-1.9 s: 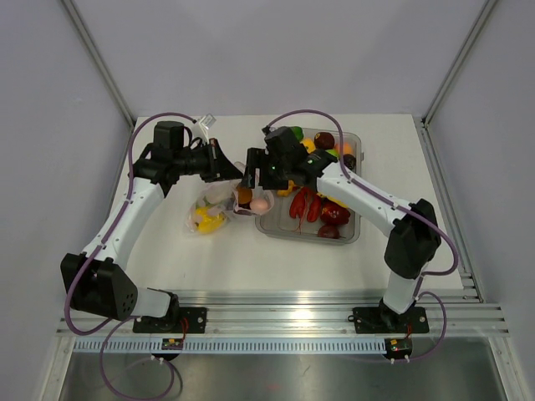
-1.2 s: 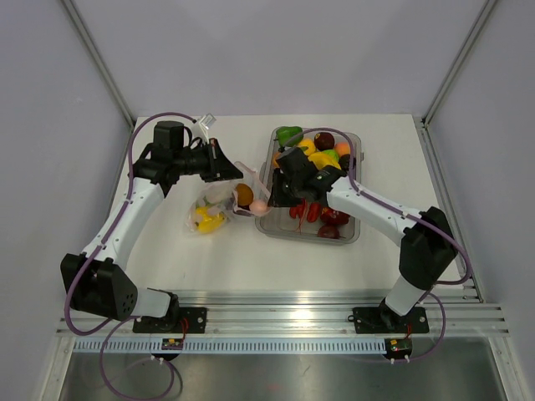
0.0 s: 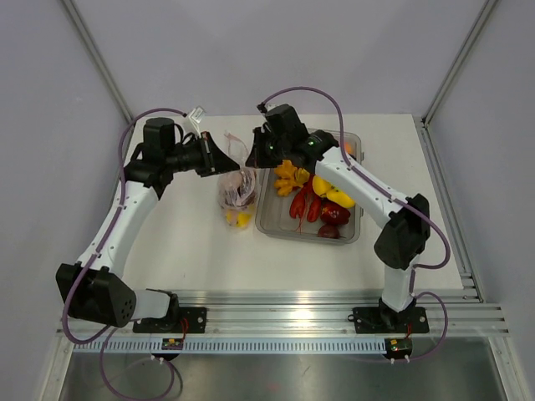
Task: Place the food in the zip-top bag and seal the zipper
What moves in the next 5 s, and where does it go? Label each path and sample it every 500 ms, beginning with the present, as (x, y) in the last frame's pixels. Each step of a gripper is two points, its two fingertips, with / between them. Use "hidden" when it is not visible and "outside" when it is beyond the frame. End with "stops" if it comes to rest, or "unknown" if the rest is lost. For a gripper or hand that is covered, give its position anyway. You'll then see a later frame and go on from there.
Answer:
clear zip-top bag of toy food: (237, 182) (245, 196) (246, 199) (246, 200) (247, 200) (248, 199) (248, 198) (245, 196) (241, 199) (237, 204) (233, 206)
robot's left gripper: (239, 165)/(239, 165) (251, 169)/(261, 165) (238, 169)/(246, 165) (237, 177)/(245, 175) (239, 200)/(254, 206) (248, 207)/(273, 219) (263, 211)/(286, 224) (271, 207)/(272, 207) (233, 186)/(233, 186) (233, 194)/(233, 194) (228, 196)/(228, 196)
robot's right gripper: (248, 164)/(248, 164) (273, 178)/(273, 178) (274, 173)/(293, 176) (268, 169)/(290, 174) (272, 172)/(288, 176) (274, 174)/(274, 174) (274, 173)/(274, 173) (274, 173)/(274, 173) (271, 156)/(285, 161) (277, 168)/(288, 159) (269, 176)/(276, 159)

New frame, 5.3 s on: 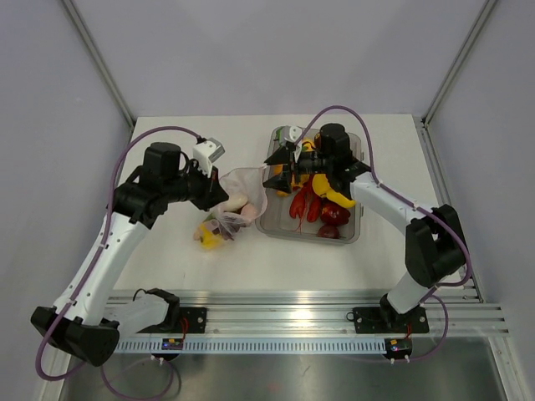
clear zip-top bag of toy food: (232, 206) (229, 206) (228, 198) (228, 195) (229, 197) (226, 196) stops
robot's left gripper: (229, 196)/(229, 196) (230, 197)/(230, 197) (207, 168)/(233, 182) (236, 184)/(250, 193) (235, 190)/(253, 193) (230, 183)/(230, 183) (236, 188)/(236, 188) (234, 193)/(234, 193) (233, 193)/(233, 193) (221, 182)/(239, 191) (227, 138)/(246, 155)
robot's right gripper: (262, 184)/(264, 164) (250, 179)/(251, 173) (247, 165)/(247, 163) (242, 158)/(243, 157) (243, 161)/(244, 160) (242, 165)/(248, 160) (266, 181)/(272, 163) (258, 180)/(263, 162) (254, 170)/(255, 166) (254, 170)/(254, 170) (253, 171)/(253, 171)

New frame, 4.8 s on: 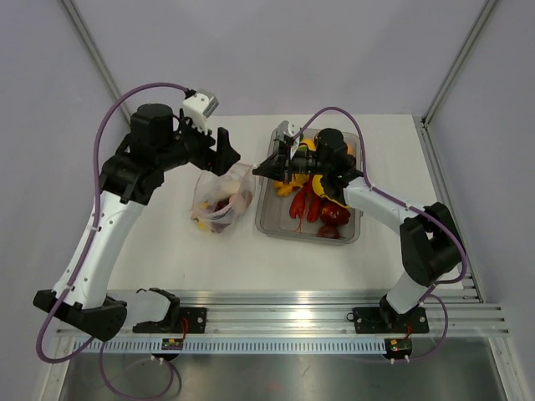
clear zip-top bag of toy food: (223, 197) (223, 199) (222, 201) (222, 200) (223, 200) (224, 196) (222, 185) (216, 178) (205, 160) (190, 170) (184, 201)
robot's left gripper: (217, 142)/(240, 156) (247, 157)/(259, 174) (251, 166)/(256, 178) (255, 168)/(257, 175) (256, 171)/(257, 172) (232, 171)/(233, 172) (192, 162)/(193, 163) (161, 154)/(163, 155) (153, 130)/(154, 130) (116, 106)/(150, 111) (141, 119)/(174, 125)
robot's right gripper: (253, 171)/(253, 171) (252, 172)/(252, 172) (252, 171)/(252, 171) (252, 173)/(252, 173) (252, 173)/(252, 173) (251, 161)/(251, 161) (254, 152)/(254, 152) (254, 145)/(254, 145) (245, 134)/(245, 134) (228, 158)/(231, 139) (252, 165)/(273, 153)

